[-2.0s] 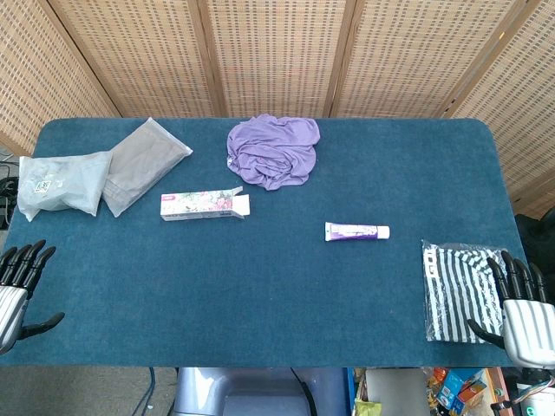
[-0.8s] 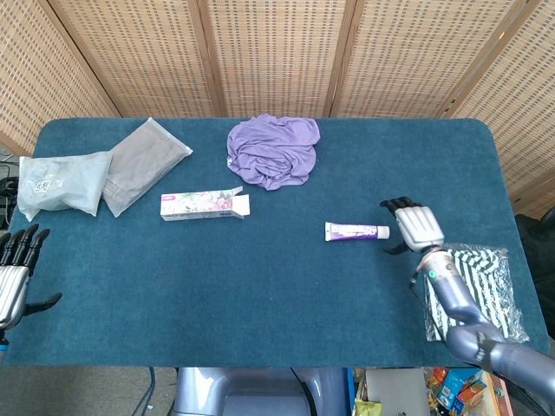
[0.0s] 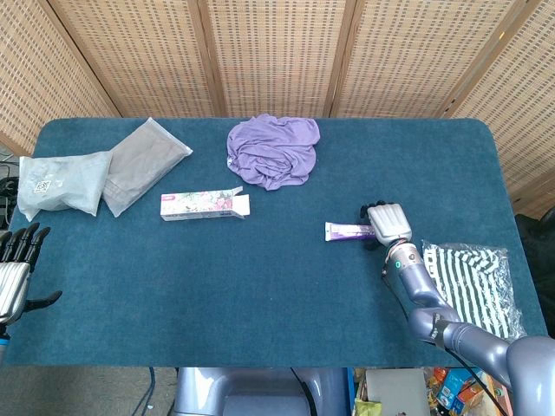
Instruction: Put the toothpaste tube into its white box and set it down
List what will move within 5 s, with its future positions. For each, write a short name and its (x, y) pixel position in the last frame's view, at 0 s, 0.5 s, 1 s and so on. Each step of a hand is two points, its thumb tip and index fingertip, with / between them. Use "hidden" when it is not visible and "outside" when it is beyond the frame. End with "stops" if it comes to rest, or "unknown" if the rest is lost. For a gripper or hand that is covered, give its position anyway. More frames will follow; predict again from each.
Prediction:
purple toothpaste tube: (357, 231) (357, 231) (355, 231) (370, 234) (390, 240) (395, 236) (401, 232) (396, 222) (385, 206) (365, 201) (350, 196)
white floral toothpaste box: (205, 205) (205, 205) (205, 205) (205, 205) (205, 205) (205, 205) (211, 203) (231, 207) (260, 215) (279, 215) (286, 213)
left robot hand: (62, 292)/(49, 228) (62, 292)/(49, 227) (68, 290)/(59, 226) (124, 254)/(130, 193) (178, 228)/(194, 175) (189, 228)/(204, 177) (202, 221)/(207, 189) (221, 225)/(230, 193) (252, 233)/(260, 200) (276, 235)/(279, 200) (285, 233)/(287, 197)
right robot hand: (366, 245)/(362, 215) (364, 242)/(363, 220) (362, 241)/(362, 221) (379, 246)/(379, 225) (400, 251)/(401, 230) (405, 247)/(407, 225) (410, 244)/(413, 223) (406, 234)/(408, 212) (399, 218)/(398, 194) (381, 211)/(372, 181) (366, 207)/(350, 173)

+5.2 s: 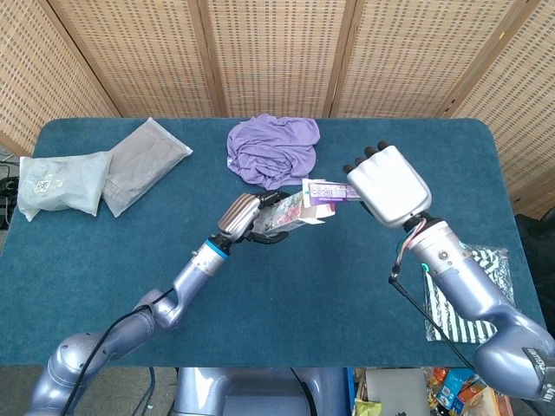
purple toothpaste tube: (347, 192) (342, 196) (333, 198) (331, 200) (326, 201) (317, 202) (307, 201) hidden hidden hidden hidden
white floral toothpaste box: (288, 213) (286, 204) (287, 204) (285, 203) (285, 204) (287, 204) (290, 205) (284, 197) (264, 212) (240, 230) (234, 236)
left robot hand: (288, 233)/(290, 196) (286, 225)/(286, 186) (287, 226)/(289, 187) (284, 224)/(288, 186) (284, 224)/(288, 186) (286, 224)/(290, 186) (290, 224)/(293, 186) (284, 218)/(285, 179) (255, 228)/(264, 196) (226, 244)/(244, 206) (187, 245)/(201, 194)
right robot hand: (362, 204)/(345, 169) (356, 206)/(339, 174) (348, 209)/(332, 180) (346, 209)/(331, 182) (343, 211)/(329, 185) (339, 209)/(317, 172) (334, 205)/(299, 149) (392, 186)/(362, 122) (444, 204)/(422, 136) (454, 229)/(443, 162) (458, 247)/(455, 182)

